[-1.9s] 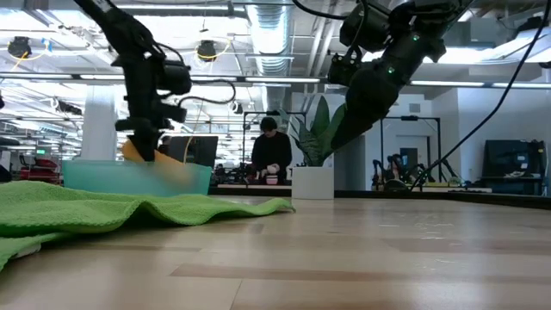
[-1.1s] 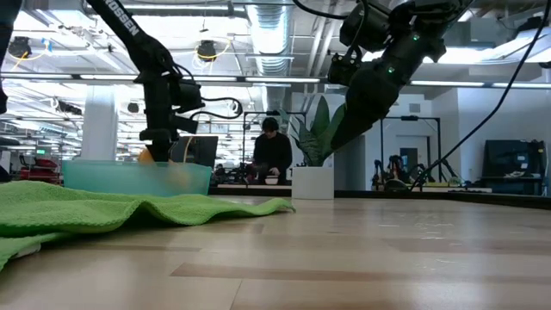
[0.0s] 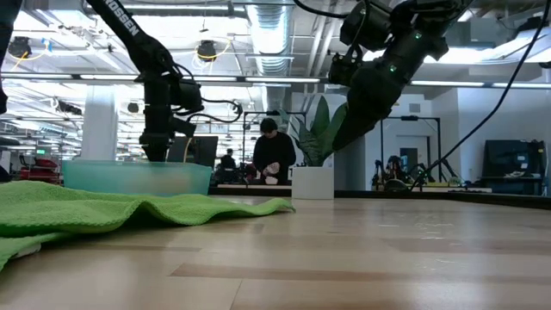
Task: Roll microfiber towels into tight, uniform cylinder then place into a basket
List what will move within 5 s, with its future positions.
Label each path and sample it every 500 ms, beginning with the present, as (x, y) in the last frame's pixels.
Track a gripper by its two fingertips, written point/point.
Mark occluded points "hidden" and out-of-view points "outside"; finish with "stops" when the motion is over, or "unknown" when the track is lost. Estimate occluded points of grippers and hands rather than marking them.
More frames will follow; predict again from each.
green microfiber towel: (99, 212) (99, 212) (99, 212) (99, 212) (99, 212) (99, 212) (99, 212) (101, 211) (110, 210) (118, 210) (121, 210)
robot's left gripper: (163, 171)/(160, 175) (176, 157)/(174, 160) (209, 121)/(207, 118) (207, 137)/(202, 133) (163, 150)/(159, 146) (127, 160)/(131, 157) (120, 175)/(130, 175) (125, 198)/(136, 200) (155, 202)/(164, 203) (186, 184)/(192, 183) (175, 169)/(179, 172)
robot's right gripper: (335, 144)/(334, 148) (335, 144)/(334, 147) (331, 134)/(330, 140) (328, 124)/(324, 133) (307, 123)/(305, 132) (291, 126)/(295, 140) (266, 149)/(277, 167) (260, 141)/(271, 160) (277, 161)/(286, 176) (253, 130)/(263, 150) (249, 173)/(260, 188)

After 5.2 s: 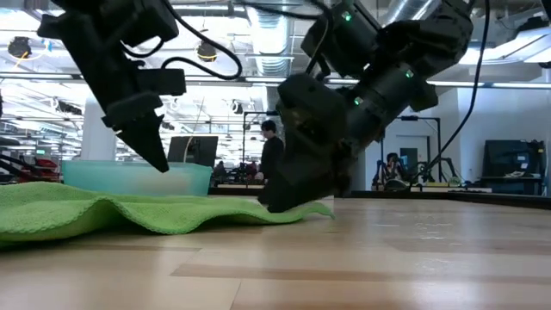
green microfiber towel: (121, 210) (143, 215) (203, 223) (229, 227) (232, 227) stops
robot's left gripper: (168, 169)/(171, 172) (161, 169)/(164, 171) (143, 174)/(143, 173) (106, 183)/(114, 177) (117, 213)/(125, 209) (118, 212)/(120, 212) (118, 199)/(118, 199) (124, 178)/(124, 179) (124, 178)/(124, 178) (124, 178)/(124, 178) (96, 179)/(96, 179)
robot's right gripper: (262, 198)/(272, 209) (309, 220)/(315, 224) (414, 231)/(417, 232) (461, 236)/(462, 237) (438, 212)/(439, 213) (406, 202)/(406, 202) (348, 129)/(348, 130) (309, 123)/(309, 124) (301, 183)/(302, 179) (309, 210)/(311, 207) (325, 215)/(325, 215)

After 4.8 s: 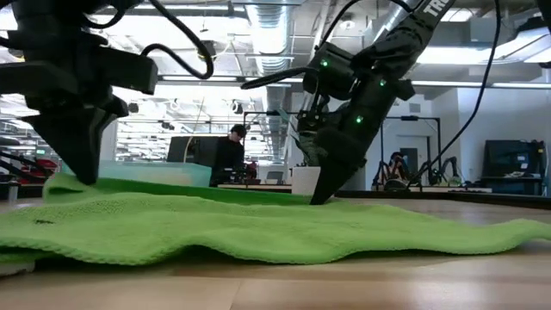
green microfiber towel: (230, 223) (238, 223) (243, 225) (244, 229) (244, 231) (232, 239) (223, 243) (227, 243) (237, 217) (252, 148) (267, 119)
robot's left gripper: (99, 184)/(99, 184) (124, 158)/(124, 158) (126, 159)/(125, 160) (142, 155)/(140, 157) (121, 193)/(119, 196) (71, 212)/(65, 214) (37, 207)/(27, 208) (29, 208)/(28, 208) (55, 144)/(55, 144) (87, 26)/(86, 26) outside
robot's right gripper: (322, 215)/(323, 215) (328, 209)/(328, 209) (337, 209)/(337, 209) (337, 209)/(337, 209) (337, 208)/(337, 208) (340, 209)/(340, 209) (344, 210)/(344, 210) (351, 209)/(351, 209) (374, 142)/(374, 142) (405, 57)/(405, 57) (404, 29)/(404, 29)

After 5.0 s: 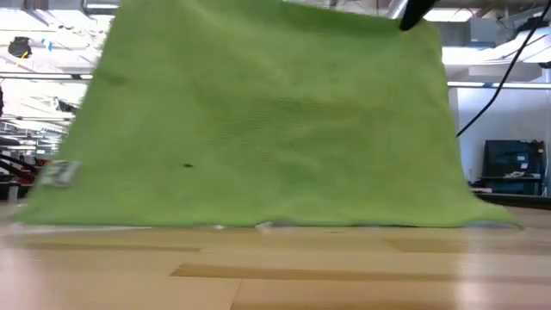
green microfiber towel: (267, 119) (293, 117) (305, 99) (277, 65) (306, 125) (312, 168) (303, 185) (297, 189) (293, 192) (291, 194) (289, 196)
robot's left gripper: outside (191, 43)/(191, 43) (179, 33)/(178, 33) outside (151, 28)/(151, 28) (171, 116)/(171, 116) (163, 135)/(163, 135) (133, 147)/(133, 147) (108, 162)/(108, 162) (81, 185)/(81, 185) (69, 184)/(69, 184)
robot's right gripper: (404, 29)/(404, 29) (388, 37)/(388, 37) outside outside (455, 12)/(455, 13) (430, 112)/(430, 112) (420, 137)/(420, 136) (428, 151)/(428, 151) (446, 176)/(446, 175) (465, 176)/(464, 176) (478, 180)/(477, 179)

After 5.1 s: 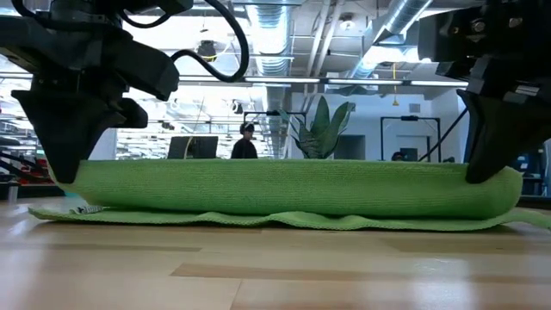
green microfiber towel: (289, 196) (291, 209) (291, 211) (291, 211) (291, 211) (283, 211) (272, 211) (238, 214) stops
robot's left gripper: (69, 184)/(68, 184) (71, 184)/(61, 184) (77, 185)/(64, 183) (103, 184)/(91, 184) (180, 170)/(173, 171) (226, 168)/(223, 168) (202, 217)/(200, 218) (185, 222)/(183, 221) (250, 183)/(249, 183) (289, 167)/(289, 167) (299, 194)/(299, 194)
robot's right gripper: (478, 180)/(477, 179) (486, 183)/(477, 177) outside/(529, 180) (492, 120)/(478, 113) (433, 116)/(430, 121) (400, 154)/(397, 160) (427, 226)/(429, 228) (384, 215)/(384, 215) (400, 189)/(400, 189) (444, 162)/(444, 162) (447, 151)/(447, 151)

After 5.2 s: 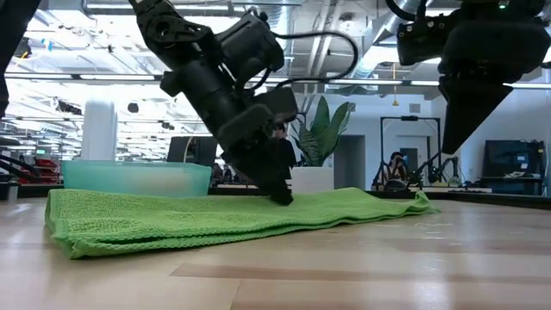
green microfiber towel: (237, 216) (215, 219) (207, 231) (207, 231) (230, 230) (263, 223) (283, 221) (288, 221) stops
robot's left gripper: (293, 202)/(294, 202) (250, 217)/(253, 217) (262, 192)/(265, 192) (219, 144)/(221, 145) (202, 160)/(203, 161) (206, 165)/(206, 166) (214, 165)/(212, 165) (222, 159)/(220, 159) (224, 158)/(222, 157) (236, 150)/(234, 149) (226, 165)/(212, 165)
robot's right gripper: (448, 151)/(448, 151) (447, 152)/(447, 151) (425, 143)/(425, 143) (345, 168)/(346, 168) (347, 223)/(347, 223) (341, 214)/(340, 214) (335, 205)/(335, 205) (365, 148)/(364, 148) (394, 139)/(393, 139) (406, 76)/(401, 79) (411, 63)/(378, 80)

